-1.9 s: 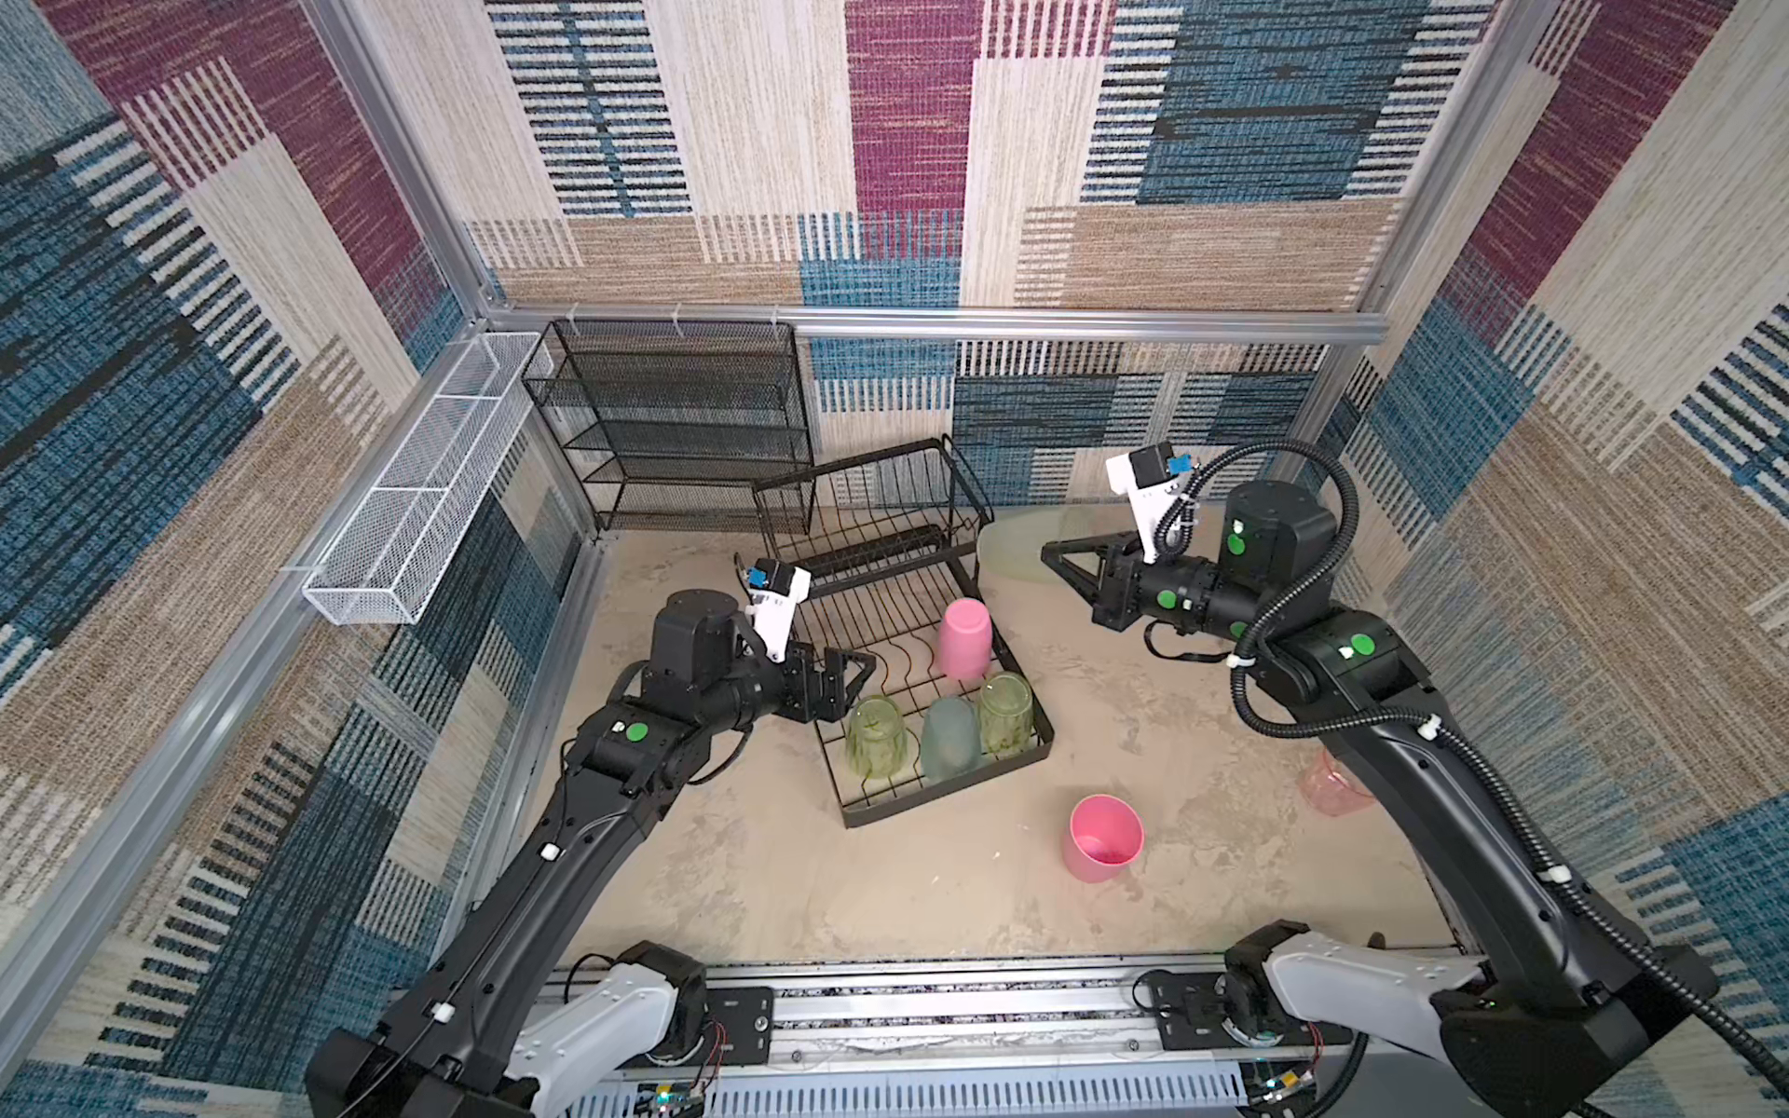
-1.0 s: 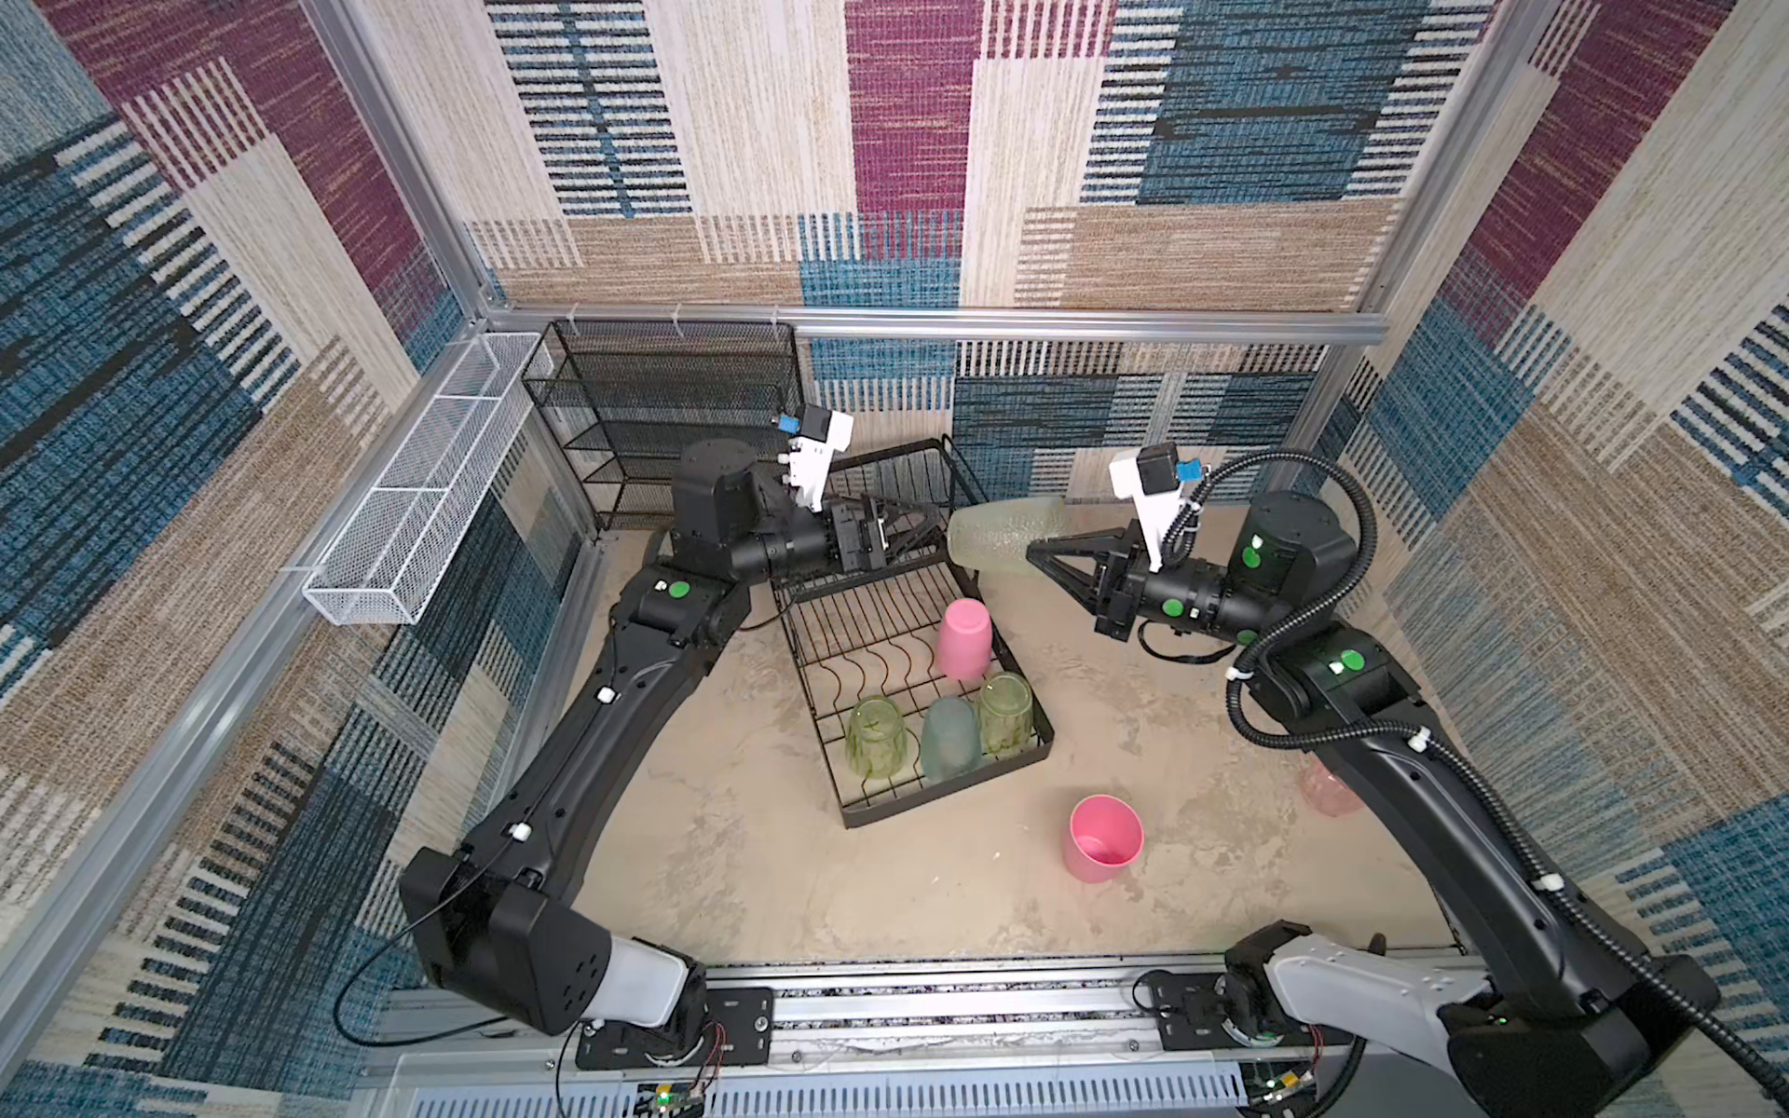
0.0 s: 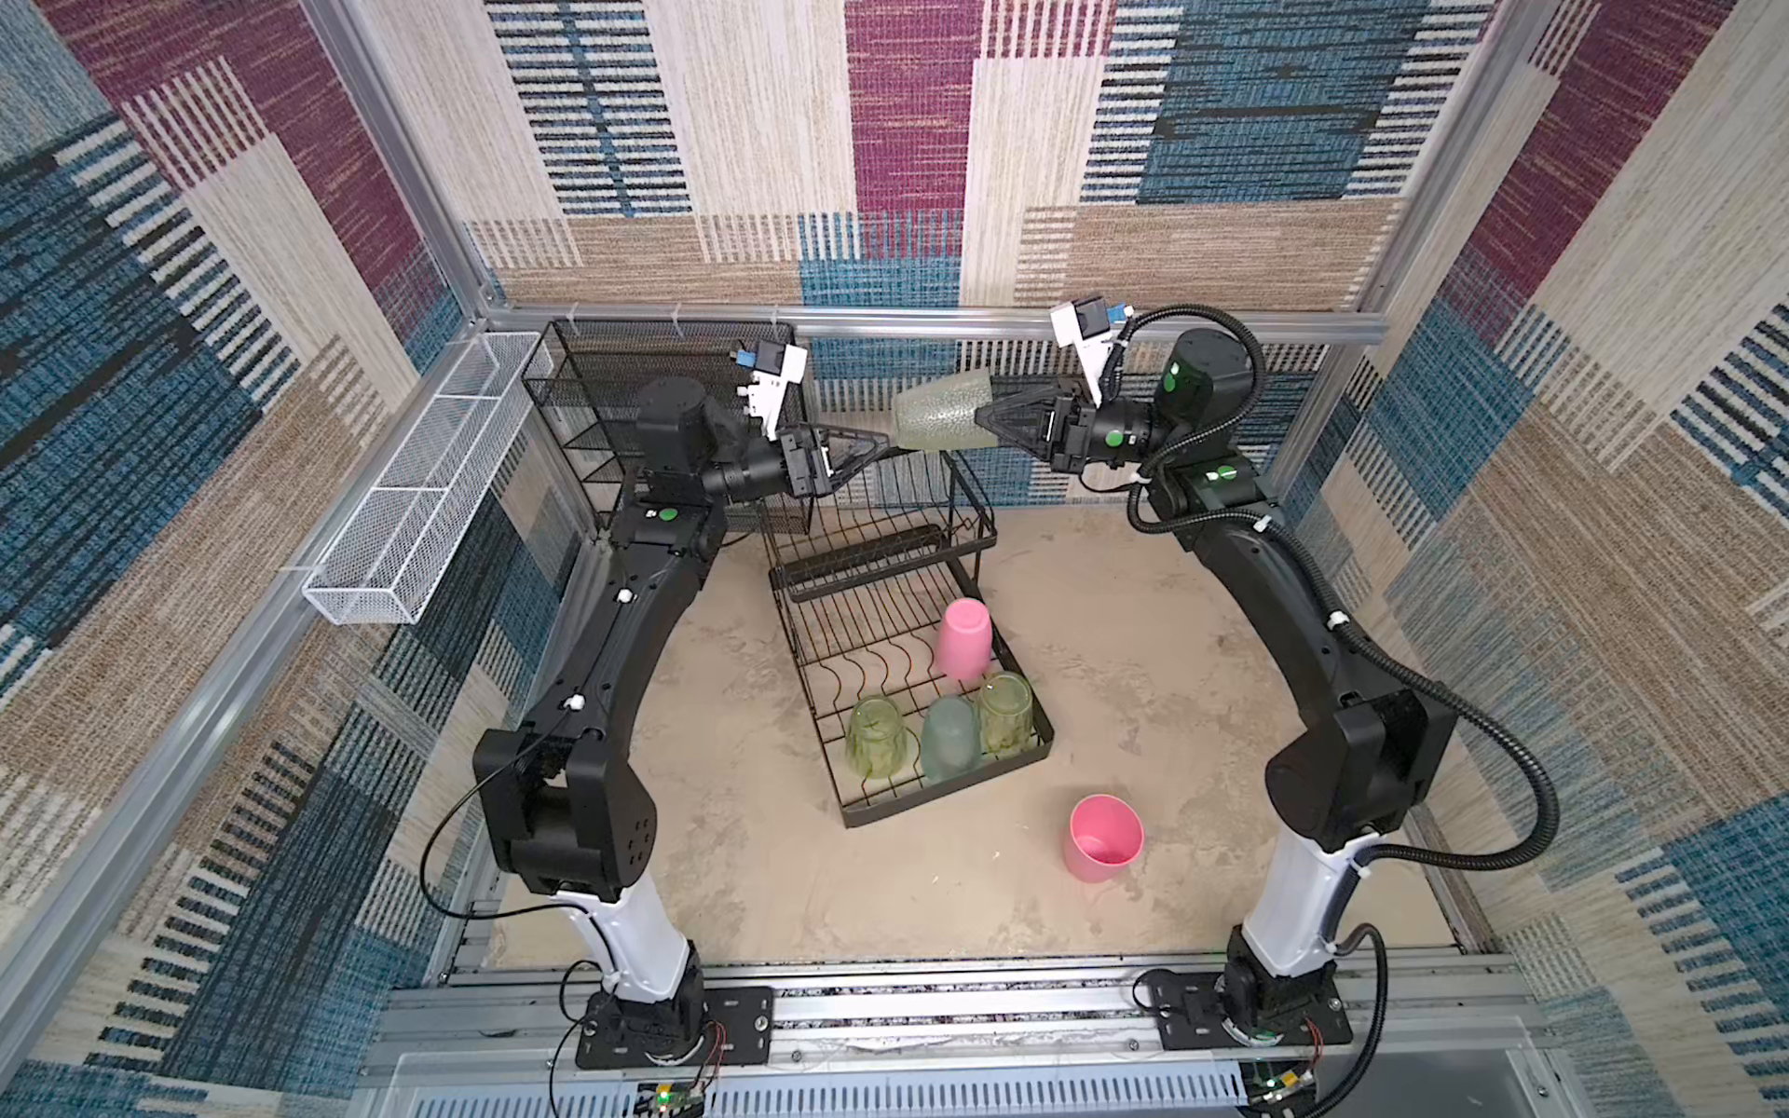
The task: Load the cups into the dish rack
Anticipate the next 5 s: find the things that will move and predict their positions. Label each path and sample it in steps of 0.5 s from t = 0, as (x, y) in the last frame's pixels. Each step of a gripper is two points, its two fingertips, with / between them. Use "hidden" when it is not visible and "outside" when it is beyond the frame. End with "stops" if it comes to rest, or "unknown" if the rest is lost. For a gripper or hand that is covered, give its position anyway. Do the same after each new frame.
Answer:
translucent pale green cup: (942, 414) (931, 419) (921, 418) (911, 417) (905, 416) (902, 416) (899, 417) (892, 424) (885, 457) (892, 534) hidden
robot's left gripper: (864, 438)/(886, 442) (870, 421)/(888, 428) (892, 411)/(905, 423) (899, 407)/(908, 420) (899, 412)/(907, 420) (898, 412)/(908, 422) (897, 418)/(907, 426) (888, 423)/(900, 432) (866, 453)/(888, 457) (865, 537)/(904, 548) (879, 622)/(926, 646)
robot's right gripper: (978, 415)/(978, 414) (966, 421)/(965, 419) (956, 416)/(955, 415) (945, 416)/(945, 415) (942, 415)/(941, 414) (939, 409)/(938, 408) (934, 412)/(933, 411) (937, 411)/(929, 403) (964, 386)/(965, 381) (1040, 432)/(1066, 435) (1106, 497)/(1141, 503)

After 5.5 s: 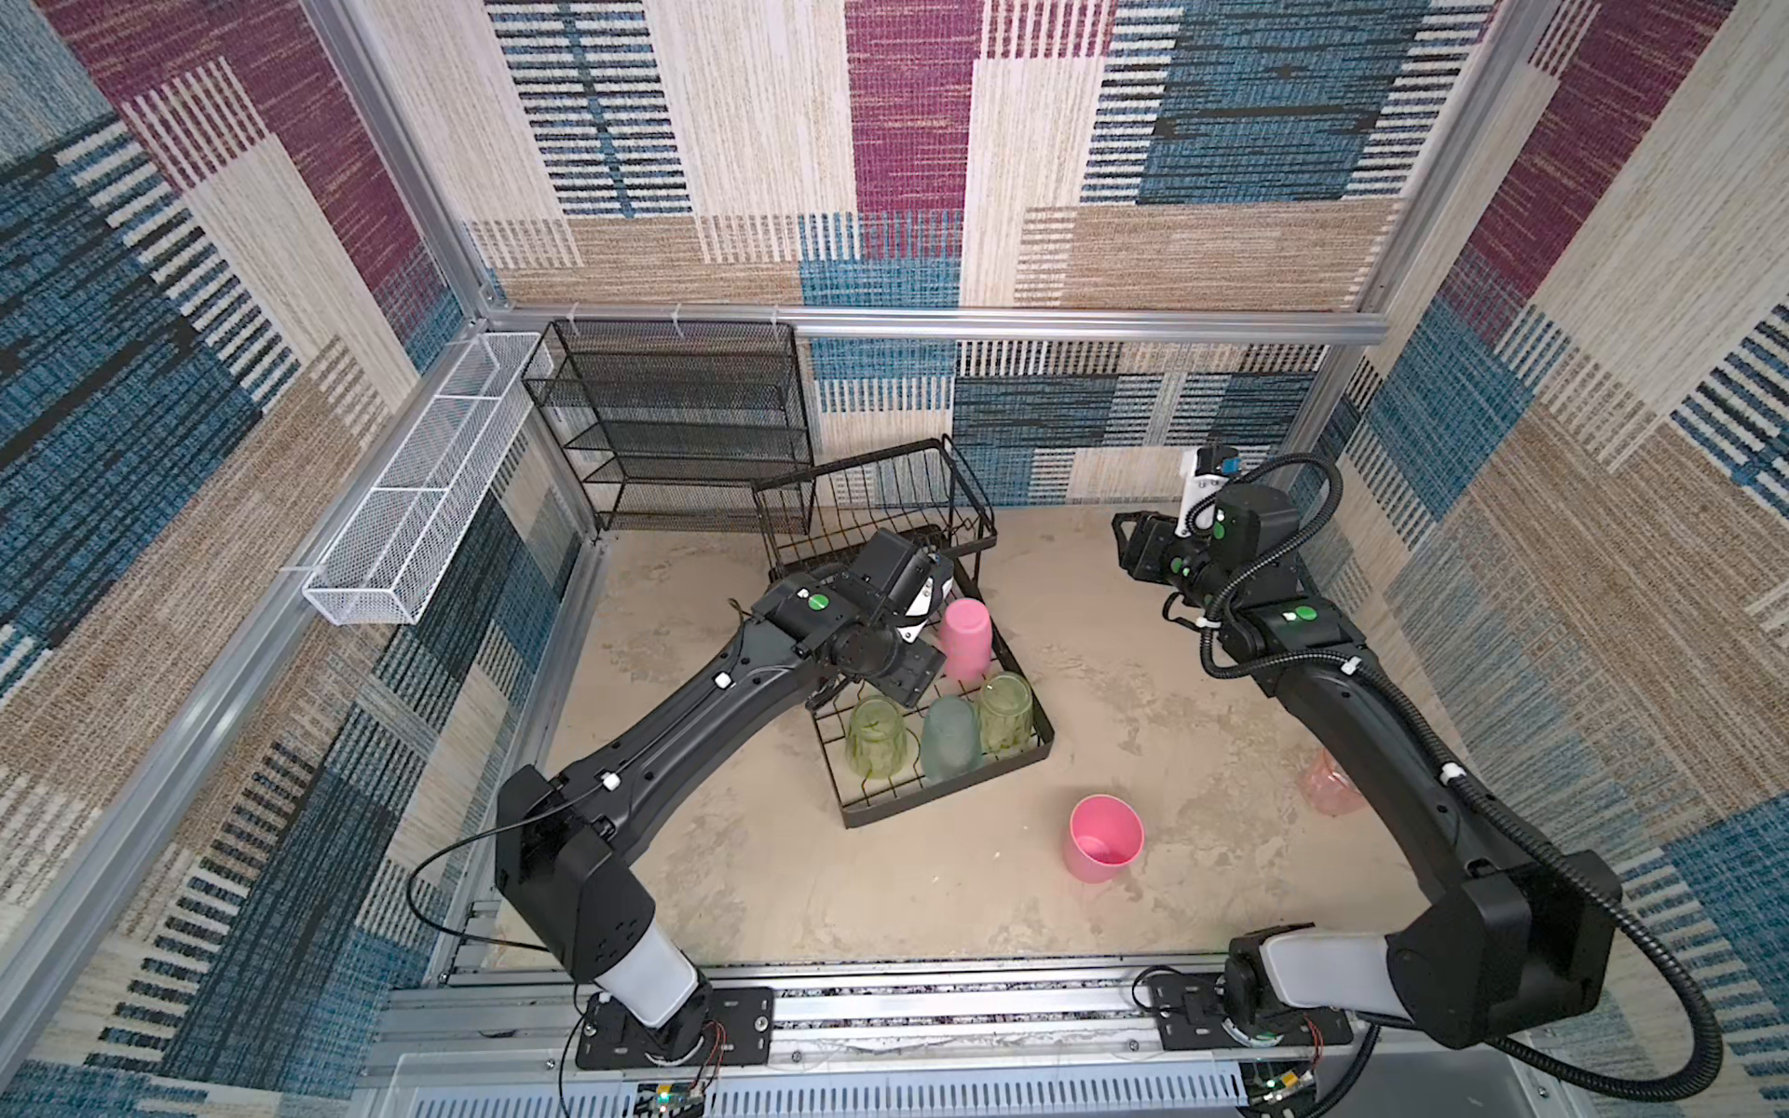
robot's right gripper: (1116, 519)/(1151, 525) (1119, 531)/(1154, 537) (1121, 537)/(1156, 542) (1118, 545)/(1152, 550) (1113, 546)/(1147, 551) stops

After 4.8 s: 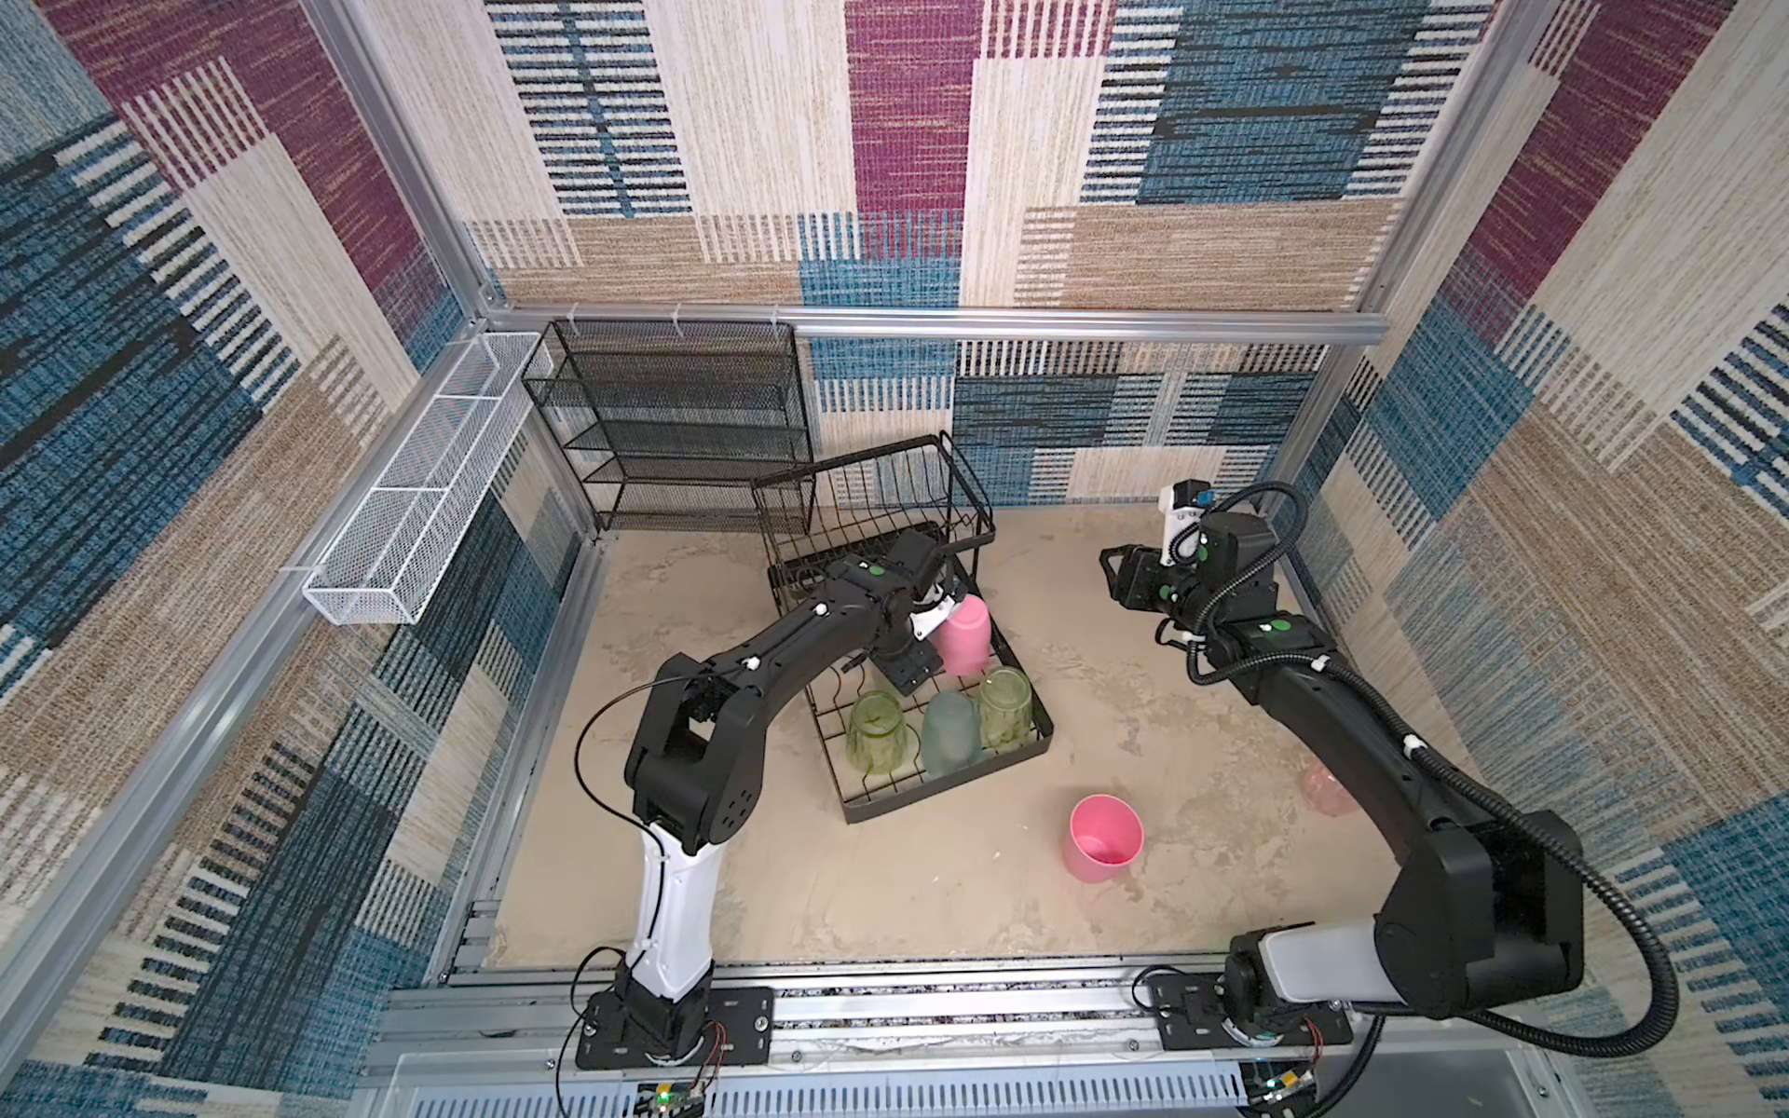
robot's left gripper: (885, 644)/(919, 681) (882, 644)/(919, 684) (881, 635)/(920, 676) (884, 637)/(921, 678) (890, 631)/(926, 674) (896, 618)/(933, 663) (907, 598)/(944, 647) (915, 575)/(955, 628) (945, 584)/(991, 642) (957, 620)/(1001, 678) (953, 629)/(997, 683)
robot's right gripper: (1103, 555)/(1137, 559) (1104, 554)/(1137, 558) (1103, 551)/(1140, 556) (1105, 550)/(1140, 555) (1106, 549)/(1142, 554) (1106, 549)/(1142, 554) (1109, 547)/(1145, 553) (1126, 548)/(1164, 559) (1168, 573)/(1209, 590) (1243, 600)/(1283, 625) (1312, 642)/(1349, 675)

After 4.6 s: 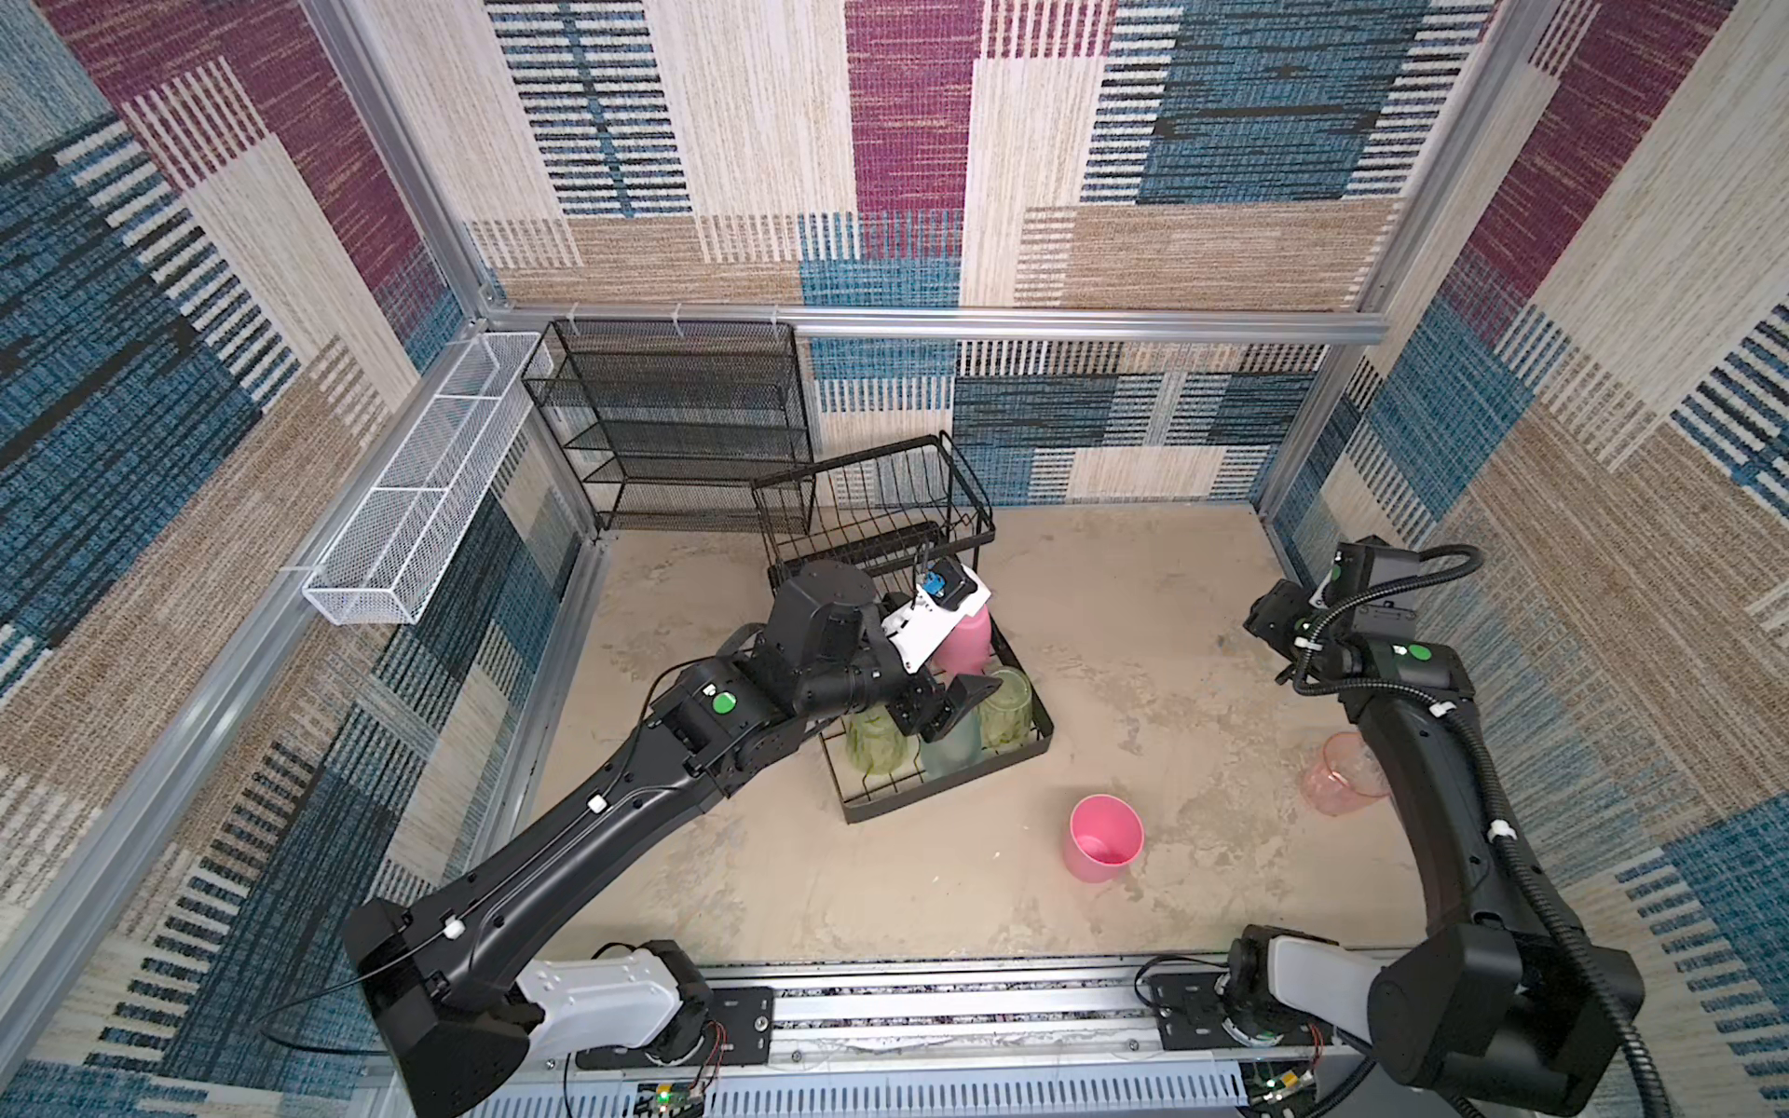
clear pink cup: (1345, 771) (1345, 771) (1345, 771) (1345, 771) (1345, 771) (1345, 771) (1345, 771) (1343, 765) hidden (1118, 450) (1057, 440)
robot's left gripper: (955, 626)/(998, 684) (951, 629)/(995, 680) (947, 626)/(991, 675) (954, 630)/(997, 679) (970, 644)/(1008, 694) (974, 647)/(1010, 698) (975, 647)/(1012, 698) (976, 647)/(1013, 698) (972, 637)/(1011, 686) (867, 522)/(927, 540) (804, 486)/(862, 473)
robot's right gripper: (1257, 605)/(1296, 632) (1318, 652)/(1355, 685) (1323, 695)/(1355, 728) (1322, 731)/(1351, 763) (1323, 742)/(1348, 770) (1325, 733)/(1345, 755) (1326, 738)/(1334, 747) (1331, 739)/(1334, 743) (1339, 648)/(1342, 651) (1168, 471)/(1170, 472) (1073, 442)/(1075, 441)

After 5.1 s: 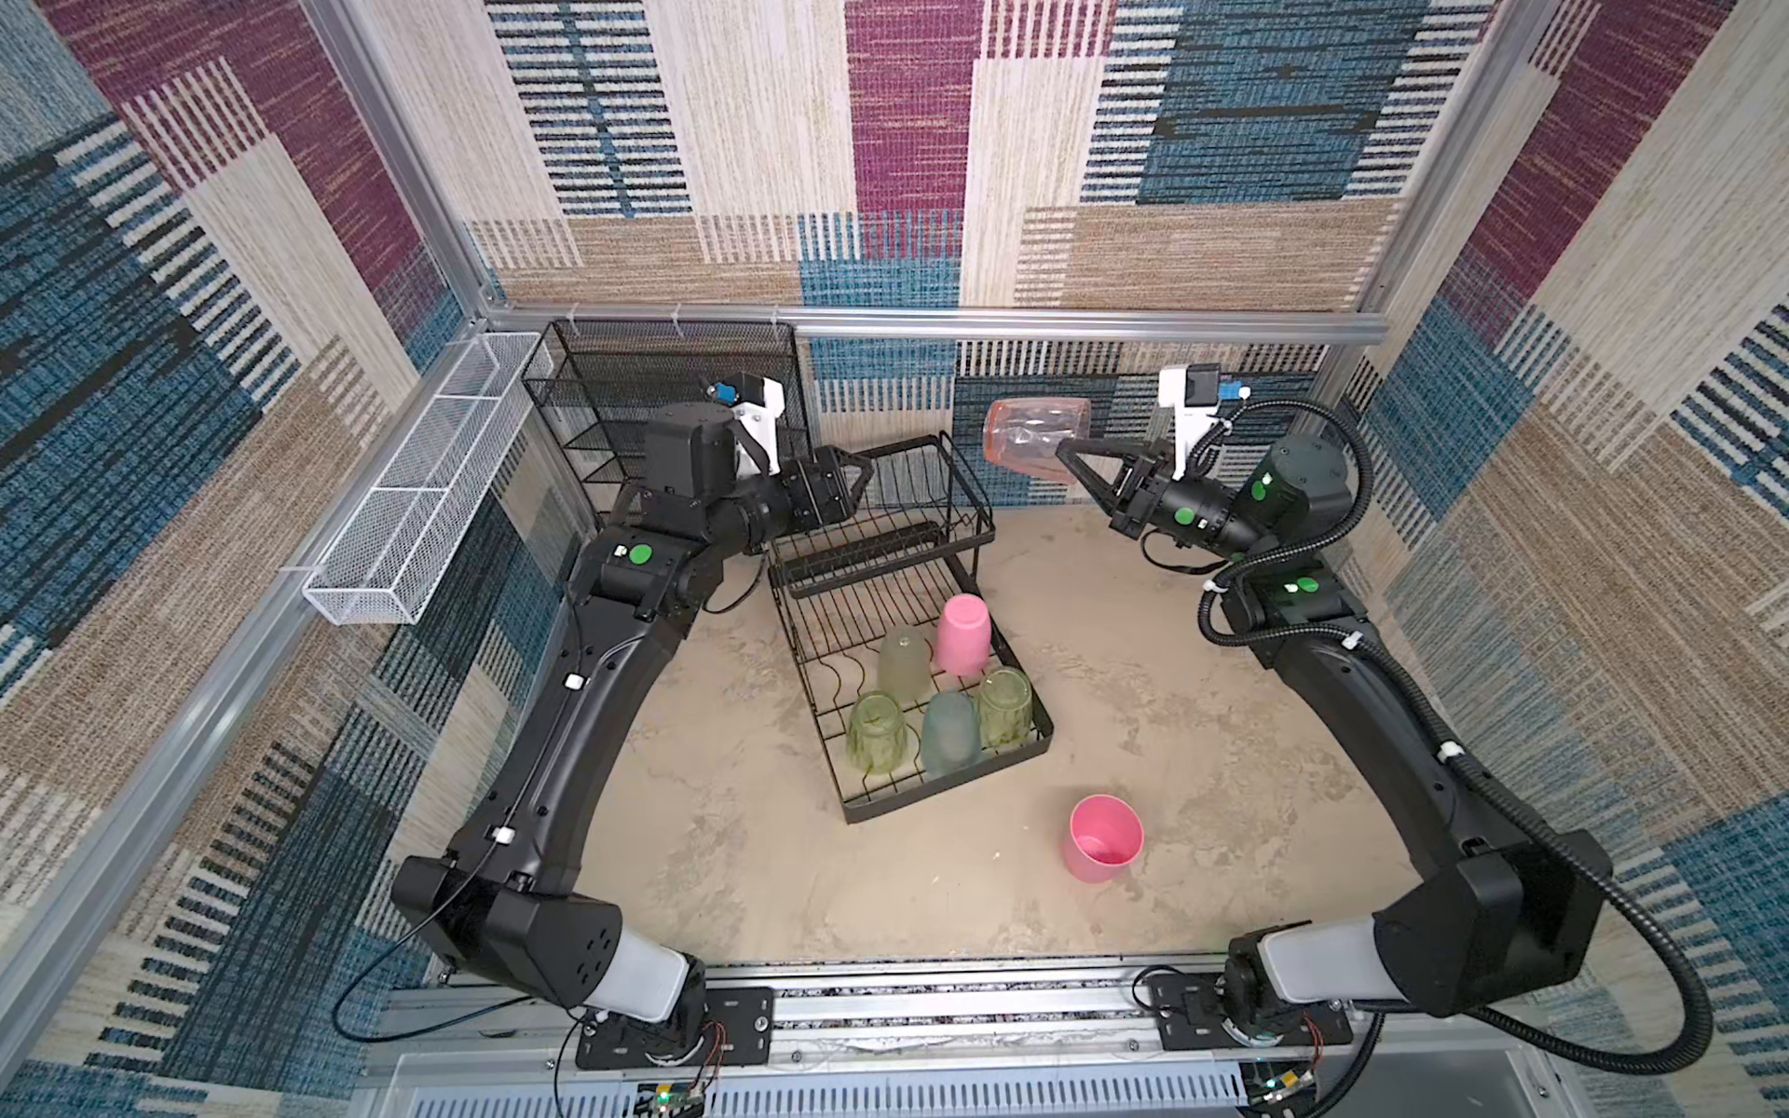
clear pink cup: (1037, 436) (989, 439) (965, 409) (928, 397) (922, 391) (920, 391) (906, 391) (878, 416) (870, 416) stops
robot's left gripper: (814, 484)/(870, 467) (877, 444)/(919, 437) (881, 422)/(912, 426) (876, 411)/(903, 420) (881, 407)/(902, 416) (876, 406)/(899, 424) (867, 407)/(890, 433) (871, 405)/(885, 437) (864, 409)/(882, 437) (867, 408)/(884, 428) (877, 395)/(887, 414)
robot's right gripper: (1060, 447)/(1061, 446) (1026, 446)/(1026, 445) (1003, 409)/(1002, 408) (968, 396)/(968, 395) (955, 395)/(954, 394) (956, 395)/(955, 394) (940, 398)/(939, 397) (923, 416)/(922, 415) (914, 408)/(913, 407) (910, 402)/(909, 401) (913, 392)/(912, 391)

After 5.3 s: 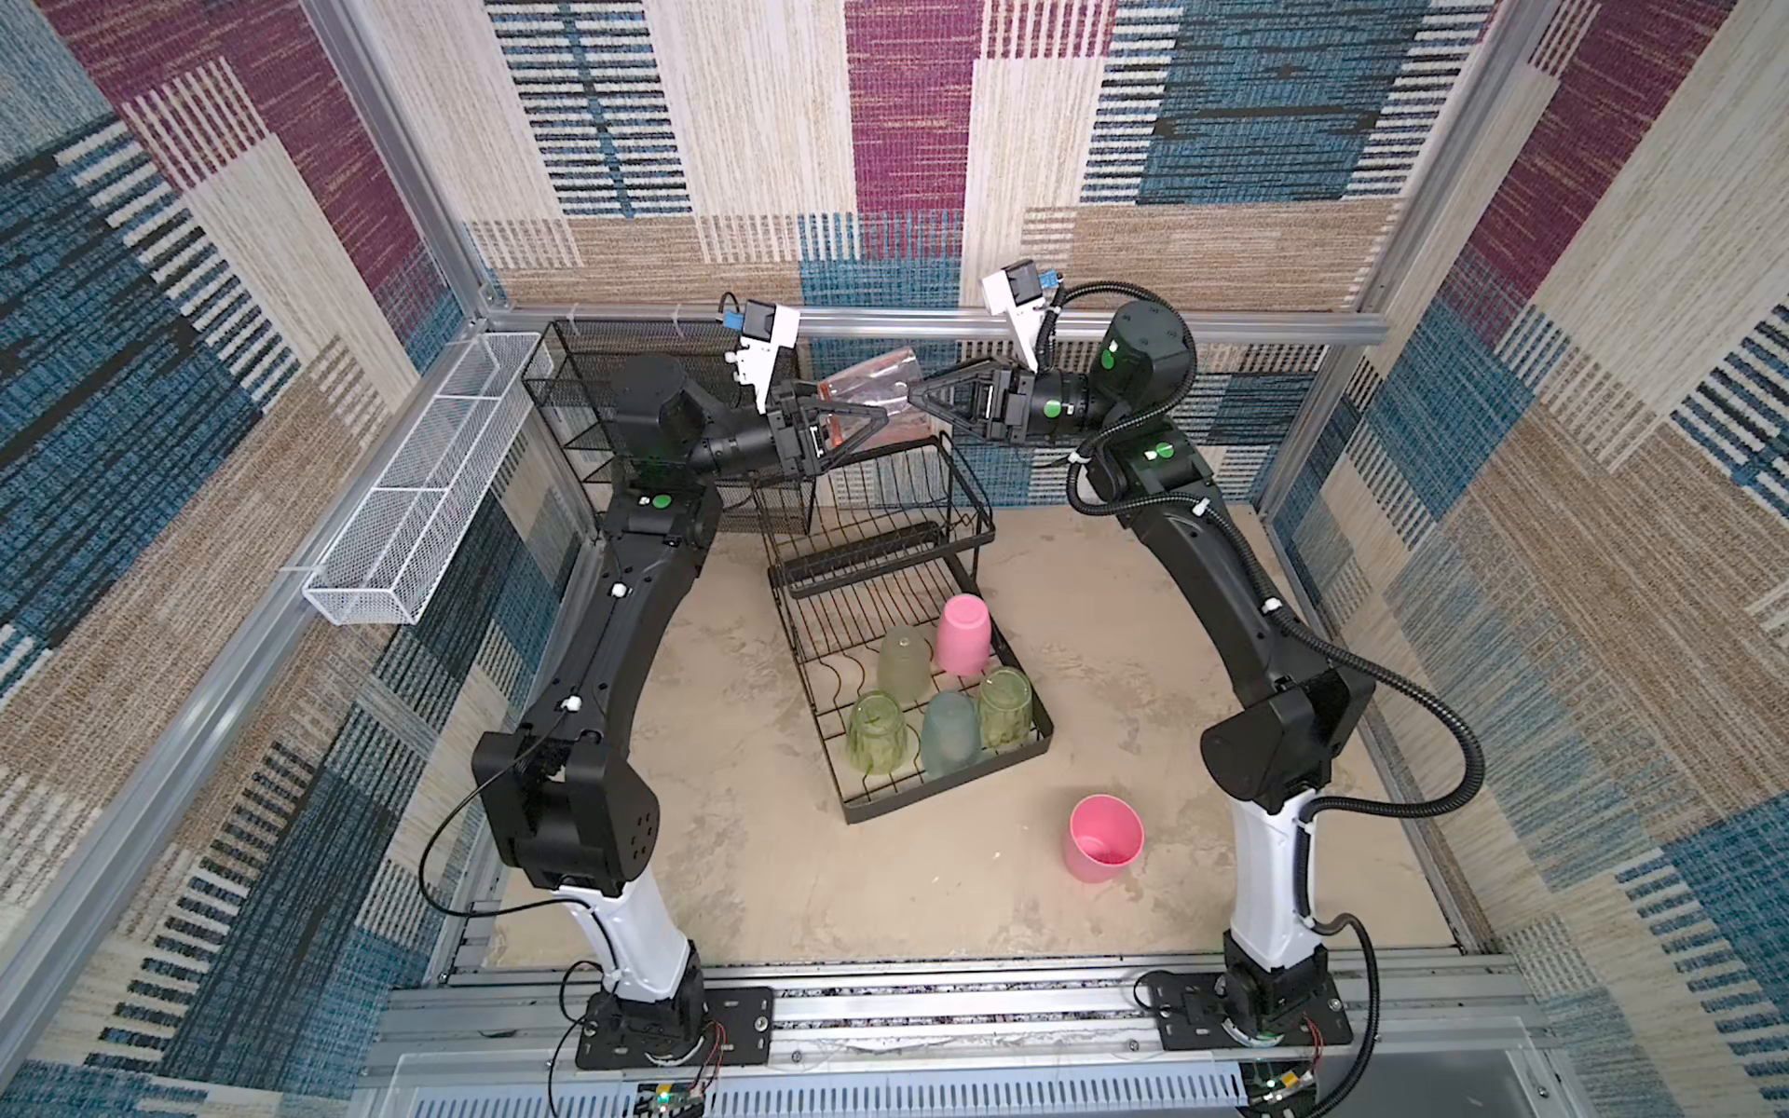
clear pink cup: (872, 402) (852, 414) (834, 457) (824, 478) (808, 494) (805, 511) (809, 518) (808, 522) (803, 526) (794, 534) (788, 539)
robot's left gripper: (872, 398)/(885, 415) (837, 412)/(867, 416) (807, 467)/(852, 466) (797, 484)/(852, 486) (778, 490)/(838, 492) (780, 502)/(839, 508) (788, 513)/(845, 523) (786, 508)/(848, 520) (777, 504)/(844, 517) (768, 492)/(837, 504) (763, 481)/(830, 491)
robot's right gripper: (912, 393)/(910, 386) (952, 381)/(960, 378) (998, 428)/(1024, 429) (1037, 461)/(1069, 461) (1043, 499)/(1075, 500) (1031, 536)/(1063, 537) (1024, 543)/(1055, 543) stops

